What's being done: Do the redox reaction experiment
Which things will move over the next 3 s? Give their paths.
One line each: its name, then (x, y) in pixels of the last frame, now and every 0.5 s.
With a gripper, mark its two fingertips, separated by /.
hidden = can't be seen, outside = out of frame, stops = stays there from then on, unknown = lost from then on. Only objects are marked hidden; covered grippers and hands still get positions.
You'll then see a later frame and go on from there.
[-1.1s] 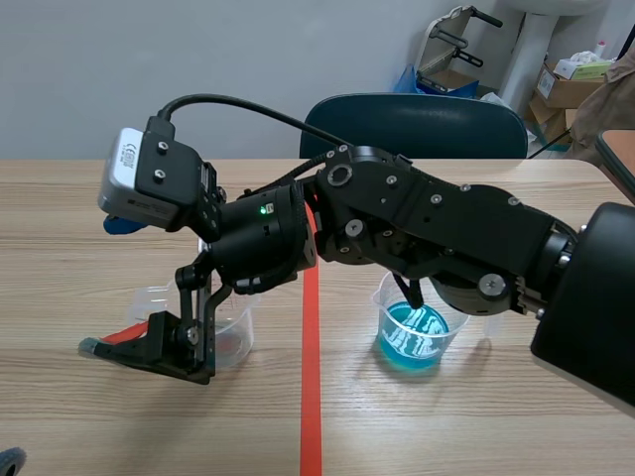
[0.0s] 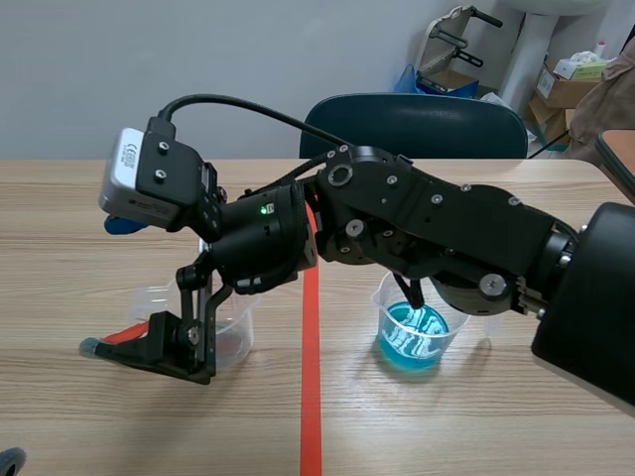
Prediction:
robot's left gripper: outside outside outside outside outside/(56, 396) outside/(112, 319) outside/(123, 301)
robot's right gripper: (90, 335)/(116, 225) (158, 246)/(204, 144) (325, 221)/(391, 150) (437, 256)/(517, 196) (432, 306)/(512, 227) (432, 305)/(512, 226) (437, 312)/(513, 227)

